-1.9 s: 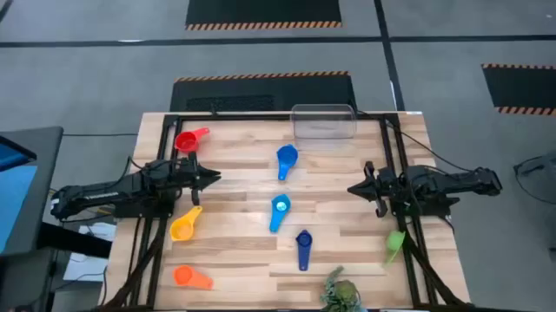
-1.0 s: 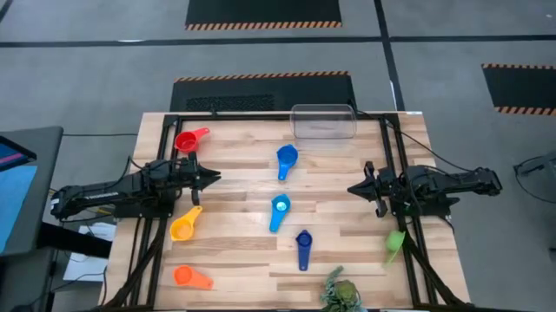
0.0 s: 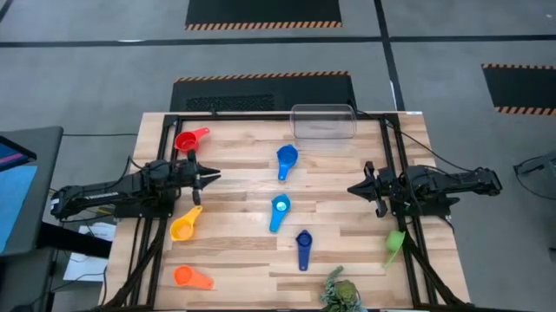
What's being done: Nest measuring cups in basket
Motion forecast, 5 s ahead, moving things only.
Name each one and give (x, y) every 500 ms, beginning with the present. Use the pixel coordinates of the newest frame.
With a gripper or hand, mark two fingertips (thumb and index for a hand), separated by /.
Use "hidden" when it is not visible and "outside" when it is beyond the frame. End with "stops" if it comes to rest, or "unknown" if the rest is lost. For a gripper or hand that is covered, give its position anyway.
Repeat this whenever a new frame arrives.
red measuring cup: (190, 140) (190, 140) (190, 140) (190, 140) (190, 140) (190, 140) (190, 140) (190, 141) (189, 141) (224, 121) (268, 101)
robot's left gripper: (221, 173)/(221, 176) (213, 149)/(213, 149) (175, 120)/(174, 119) (158, 85)/(159, 85) (193, 101)/(193, 101) (194, 126)/(194, 126) (190, 141)/(192, 142) (184, 147)/(190, 154) (185, 151)/(189, 158) (223, 154)/(223, 154) (273, 84)/(273, 84)
robot's right gripper: (348, 191)/(348, 190) (355, 182)/(354, 181) (361, 166)/(360, 164) (363, 152)/(363, 151) (367, 149)/(366, 148) (359, 142)/(360, 141) (322, 136)/(322, 134) (306, 148)/(306, 146) (306, 147)/(306, 146) (306, 144)/(307, 143) (319, 138)/(319, 137)

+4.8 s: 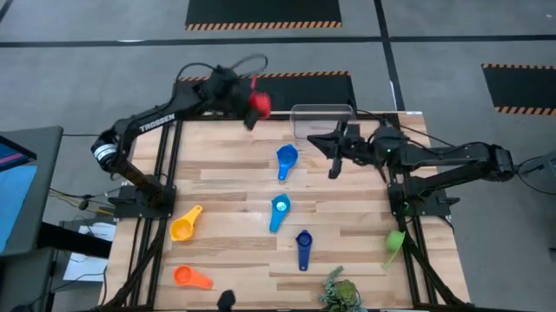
red measuring cup: (259, 101) (281, 101) (302, 101) (319, 105) (320, 114) (317, 117) (318, 117) (317, 118) (314, 127) stops
human hand: outside outside outside (272, 304)/(281, 289) (279, 307)/(287, 294) (284, 309)/(294, 300) (287, 309)/(299, 298) (287, 309)/(299, 298) (287, 310)/(300, 300) outside outside
robot's left gripper: (266, 112)/(266, 112) (284, 77)/(284, 77) (303, 99)/(303, 99) (317, 128)/(317, 128) (314, 127)/(314, 127) (309, 130)/(309, 130) (309, 127)/(307, 130) (309, 127)/(308, 131) (310, 129)/(309, 132) (298, 114)/(297, 118) (257, 153)/(258, 156)
robot's right gripper: (309, 138)/(309, 136) (359, 144)/(359, 142) (365, 114)/(366, 113) (366, 124)/(368, 123) (356, 136)/(358, 135) (356, 137)/(357, 136) (355, 142)/(357, 141) (355, 142)/(356, 141) (355, 142)/(356, 141) (355, 142)/(356, 141) (352, 145)/(353, 144)

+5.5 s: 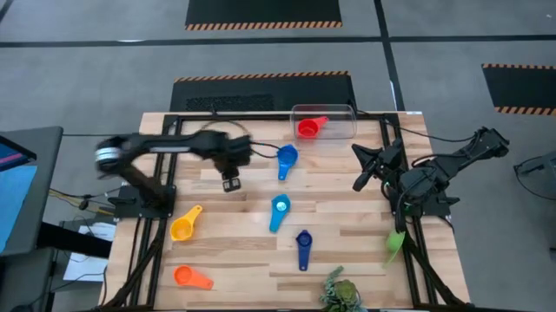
royal blue measuring cup: (287, 160) (287, 160) (287, 160) (287, 160) (287, 160) (287, 160) (286, 161) (282, 163) (291, 145) (310, 111) (313, 112)
robot's left gripper: (234, 172)/(235, 175) (257, 133)/(259, 136) (267, 127)/(269, 131) (273, 144)/(272, 154) (280, 148)/(277, 156) (280, 154)/(275, 160) (280, 158)/(275, 163) (282, 158)/(281, 159) (291, 166)/(291, 166) (310, 120)/(310, 120) (323, 118)/(323, 118)

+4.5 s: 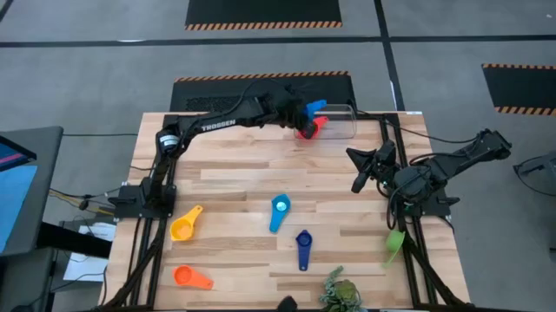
royal blue measuring cup: (310, 111) (313, 112) (315, 113) (317, 114) (316, 114) (315, 115) (314, 122) (314, 128) stops
robot's left gripper: (310, 120)/(310, 120) (323, 118)/(323, 118) (318, 121)/(318, 121) (317, 121)/(317, 121) (316, 124)/(316, 124) (315, 124)/(316, 124) (315, 125)/(318, 127) (315, 124)/(319, 126) (320, 141)/(322, 145) (267, 162)/(268, 168) (235, 173)/(235, 178)
robot's right gripper: (346, 151)/(347, 150) (346, 151)/(347, 150) (346, 151)/(347, 150) (346, 151)/(347, 150) (346, 151)/(347, 150) (345, 152)/(346, 151) (344, 155)/(344, 154) (343, 157)/(344, 156) (343, 157)/(344, 156) (343, 157)/(344, 156) (344, 183)/(345, 182)

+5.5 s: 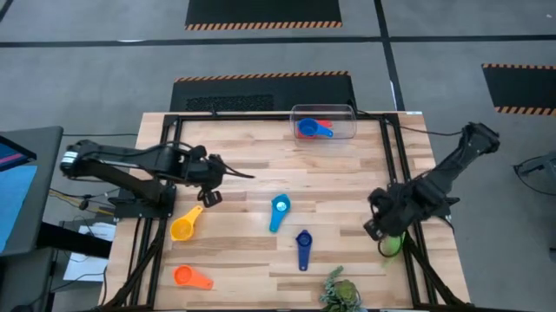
green measuring cup: (394, 245) (394, 245) (393, 246) (388, 247) (370, 246) (366, 238) (365, 233) (347, 210) (330, 190) stops
robot's left gripper: (218, 177)/(220, 180) (220, 177)/(221, 181) (225, 178)/(226, 182) (222, 178)/(223, 181) (222, 178)/(223, 181) (222, 177)/(223, 181) (222, 177)/(223, 180) (222, 176)/(223, 180) (221, 179)/(222, 182) (181, 223)/(183, 226) (179, 231)/(180, 231)
robot's right gripper: (372, 228)/(373, 228) (409, 244)/(410, 244) (408, 248)/(408, 248) (403, 245)/(403, 245) (372, 227)/(373, 227) (369, 233)/(369, 233) (361, 222)/(361, 222) (333, 196)/(333, 196) (306, 184)/(306, 184) (304, 217)/(305, 216) (303, 208)/(303, 208)

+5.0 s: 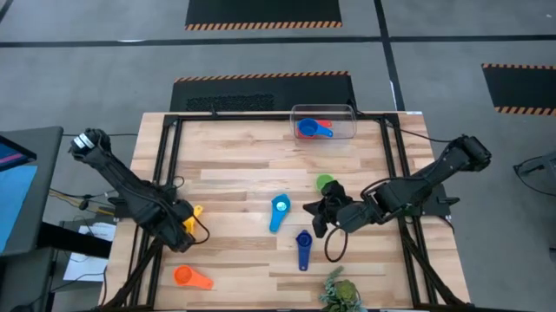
yellow measuring cup: (187, 224) (198, 215) (210, 206) (221, 195) (232, 185) (254, 165) (262, 158) (265, 159) (276, 163) stops
robot's left gripper: (179, 231)/(180, 231) (190, 225)/(190, 225) (226, 192)/(226, 192) (263, 181)/(263, 181) (216, 197)/(216, 197) (236, 193)/(236, 193) (240, 169)/(240, 169) (247, 147)/(247, 147) (269, 148)/(269, 149) (234, 169)/(234, 169) (208, 190)/(208, 190)
robot's right gripper: (303, 208)/(303, 208) (301, 208)/(302, 208) (300, 208)/(300, 208) (300, 208)/(300, 208) (301, 213)/(302, 212) (301, 212)/(301, 212) (300, 209)/(300, 208) (300, 208)/(300, 208) (300, 208)/(300, 208) (302, 205)/(302, 205) (286, 164)/(286, 163)

